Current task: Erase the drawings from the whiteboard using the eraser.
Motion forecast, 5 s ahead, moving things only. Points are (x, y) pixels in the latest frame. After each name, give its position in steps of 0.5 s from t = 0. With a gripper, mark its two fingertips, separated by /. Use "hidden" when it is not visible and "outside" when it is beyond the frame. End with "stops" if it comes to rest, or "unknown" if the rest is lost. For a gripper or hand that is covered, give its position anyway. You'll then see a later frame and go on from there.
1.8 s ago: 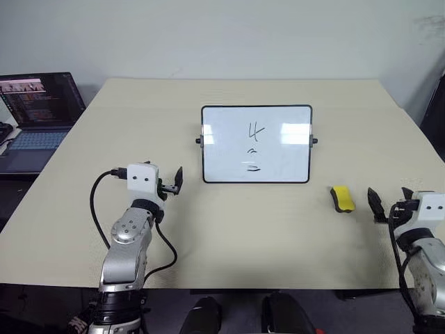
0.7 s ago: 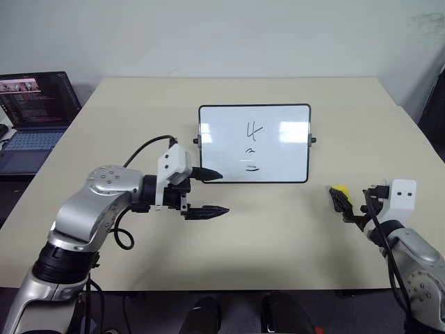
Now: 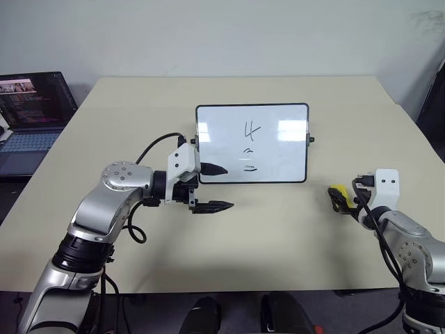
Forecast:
yellow and black eraser: (339, 198) (341, 197) (342, 196) (329, 170) (264, 123) (246, 129) (242, 128) (239, 128) (244, 126) (247, 127) (250, 129)
left gripper: (234, 205)/(228, 172) (233, 206)/(227, 174) (232, 208)/(225, 176) (215, 167)/(197, 143) (210, 152)/(188, 132) (209, 156)/(188, 136) (209, 157)/(188, 137) (209, 158)/(188, 138) stops
right gripper: (327, 188)/(357, 177) (329, 188)/(352, 181) (331, 187)/(346, 184) (315, 165)/(332, 161) (251, 120)/(267, 113) (235, 129)/(248, 120) (232, 129)/(244, 120) (229, 129)/(241, 119) (235, 127)/(247, 117) (238, 129)/(250, 119) (241, 130)/(252, 120)

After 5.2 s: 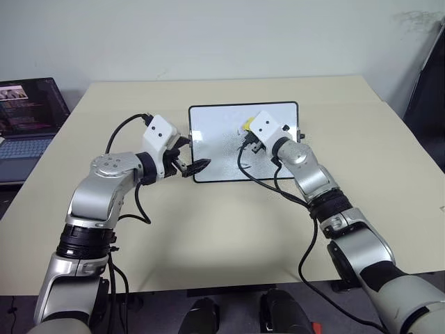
yellow and black eraser: (253, 128) (247, 133) (238, 130) (230, 136) (243, 134) (266, 168) (252, 134) (238, 141) (238, 148) (248, 139) (240, 154)
left gripper: (211, 160)/(191, 140) (211, 161)/(191, 141) (209, 162)/(189, 143) (205, 163)/(184, 145) (202, 165)/(180, 149) (197, 177)/(175, 163) (195, 179)/(174, 164) (206, 177)/(186, 160) stops
right gripper: (243, 129)/(255, 119) (237, 135)/(248, 123) (229, 133)/(239, 122) (221, 138)/(232, 127) (230, 136)/(244, 126) (254, 171)/(264, 158) (241, 136)/(252, 123) (230, 145)/(238, 132) (231, 153)/(239, 140) (240, 143)/(246, 129) (232, 160)/(238, 145)

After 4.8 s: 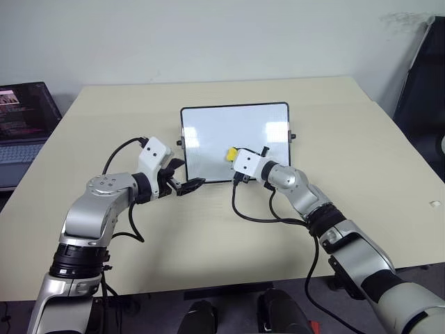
yellow and black eraser: (238, 156) (244, 152) (263, 164) (281, 185) (280, 182) (257, 155) (238, 158) (243, 157) (236, 161) (241, 166) (248, 166)
left gripper: (206, 179)/(186, 162) (207, 179)/(186, 162) (204, 180)/(182, 163) (201, 183)/(178, 167) (201, 184)/(179, 169) (200, 181)/(178, 165) (200, 179)/(178, 164) (201, 178)/(179, 163) (203, 178)/(181, 163) (201, 183)/(179, 168) (201, 184)/(179, 169)
right gripper: (230, 161)/(235, 147) (236, 157)/(242, 143) (250, 165)/(261, 154) (268, 184)/(280, 174) (270, 184)/(278, 171) (248, 157)/(256, 144) (231, 162)/(234, 148) (236, 161)/(238, 147) (228, 166)/(232, 152) (234, 171)/(235, 157) (240, 171)/(242, 157)

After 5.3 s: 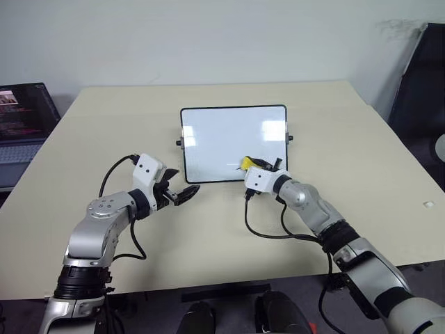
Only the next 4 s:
yellow and black eraser: (252, 166) (248, 166) (262, 166) (258, 161) (293, 172) (335, 188) (330, 195) (326, 200) (328, 200)
left gripper: (200, 185)/(179, 170) (204, 188)/(184, 173) (205, 190)/(185, 174) (215, 181)/(195, 163) (241, 189)/(227, 164) (265, 205)/(259, 174) (250, 194)/(239, 166) (227, 187)/(208, 166) (178, 193)/(146, 190)
right gripper: (245, 170)/(246, 157) (240, 172)/(241, 157) (254, 170)/(256, 156) (246, 161)/(257, 150) (281, 168)/(296, 162) (323, 181)/(341, 179) (316, 176)/(343, 173) (313, 179)/(345, 175) (319, 206)/(350, 202)

